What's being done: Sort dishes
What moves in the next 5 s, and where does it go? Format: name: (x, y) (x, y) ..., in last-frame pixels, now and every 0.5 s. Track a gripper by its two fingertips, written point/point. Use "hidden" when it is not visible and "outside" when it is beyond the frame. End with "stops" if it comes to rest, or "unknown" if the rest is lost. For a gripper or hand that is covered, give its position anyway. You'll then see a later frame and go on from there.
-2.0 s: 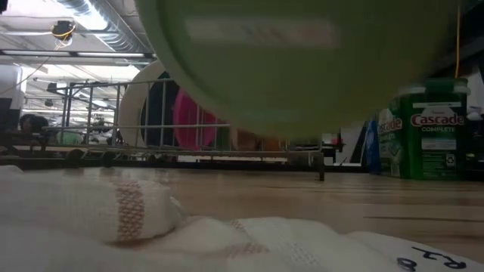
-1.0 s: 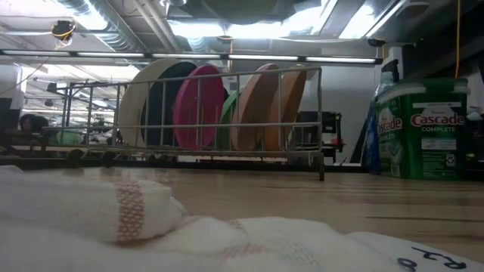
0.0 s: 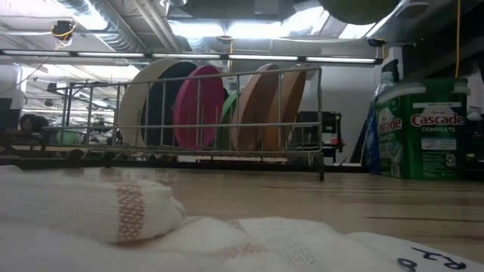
light green plate: (360, 0) (309, 0) (269, 3) (249, 16) (243, 35) (238, 47) (237, 60) (238, 73) (232, 80) stops
right gripper: outside outside outside outside outside (234, 0)/(244, 4) (233, 12)/(242, 16) (233, 24)/(240, 29) (231, 26)/(240, 36) (234, 29)/(243, 39) (237, 29)/(246, 40)

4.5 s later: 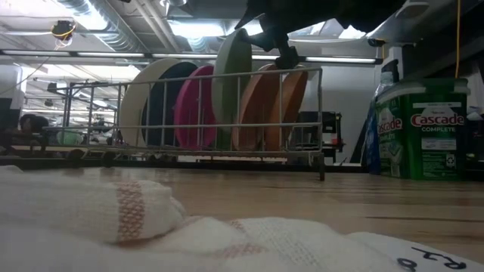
light green plate: (232, 80) (235, 81) (237, 83) (236, 90) (235, 91) (234, 90) (232, 89) (232, 89) (232, 90) (223, 73) (216, 65)
right gripper: (234, 29)/(243, 39) (237, 29)/(246, 40) (238, 30)/(249, 42) (236, 35)/(247, 51) (232, 33)/(243, 51) (227, 30)/(239, 50) (222, 30)/(237, 50) (221, 32)/(236, 50) (224, 41)/(235, 51) (222, 25)/(231, 31) (221, 18)/(230, 21)

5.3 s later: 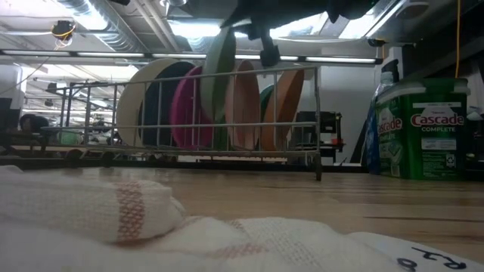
light green plate: (218, 75) (219, 82) (220, 89) (223, 94) (224, 95) (225, 94) (225, 94) (225, 97) (225, 101) stops
left gripper: (127, 4)/(129, 1) (127, 4)/(129, 1) (127, 4)/(129, 1) (127, 4)/(129, 1) (127, 4)/(129, 1) (127, 4)/(129, 1) (126, 5)/(128, 2) (126, 6)/(128, 3) (126, 7)/(128, 4) (121, 14)/(124, 10) outside
right gripper: (220, 27)/(231, 29) (224, 34)/(235, 39) (227, 40)/(238, 48) (224, 42)/(239, 50) (227, 42)/(240, 49) (233, 42)/(242, 48) (237, 42)/(243, 48) (237, 46)/(243, 52) (237, 49)/(243, 56) stops

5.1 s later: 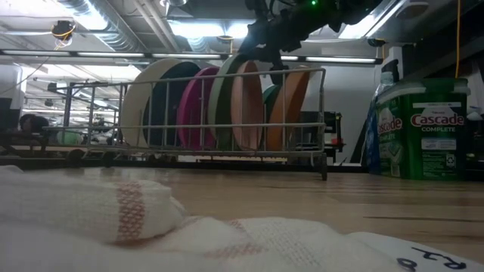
left gripper: outside outside outside outside (199, 25)/(203, 17) (195, 32)/(200, 25) (149, 18)/(153, 13) (103, 9)/(107, 4) (87, 12)/(91, 8) stops
right gripper: (237, 52)/(242, 56) (234, 51)/(240, 55) (234, 50)/(240, 54) (234, 49)/(241, 53) (234, 48)/(242, 52) (234, 43)/(239, 49) outside outside outside outside (401, 49)/(417, 45)

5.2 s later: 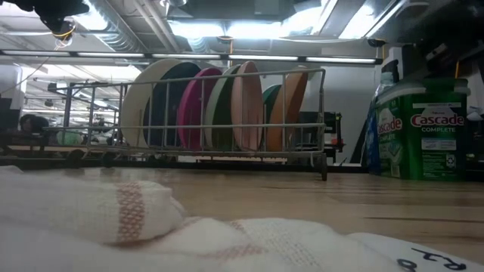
left gripper: (85, 12)/(89, 8) (85, 12)/(89, 8) (85, 12)/(89, 8) (85, 12)/(89, 8) (85, 12)/(89, 8) (85, 12)/(89, 8) (85, 12)/(89, 8) (86, 13)/(90, 8) (89, 14)/(92, 10) (97, 17)/(98, 10) (107, 21)/(105, 11)
right gripper: (401, 49)/(417, 45) (411, 66)/(426, 65) (421, 82)/(435, 85) (419, 87)/(436, 91) stops

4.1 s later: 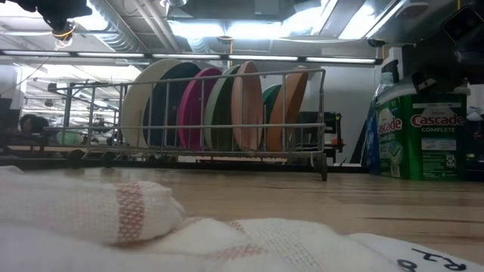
left gripper: (89, 14)/(92, 10) (99, 18)/(99, 10) (109, 22)/(106, 11) (110, 28)/(107, 18) (104, 37)/(104, 29) (99, 45)/(101, 40) (98, 47)/(101, 42) (102, 68)/(105, 63) (104, 75)/(106, 70) stops

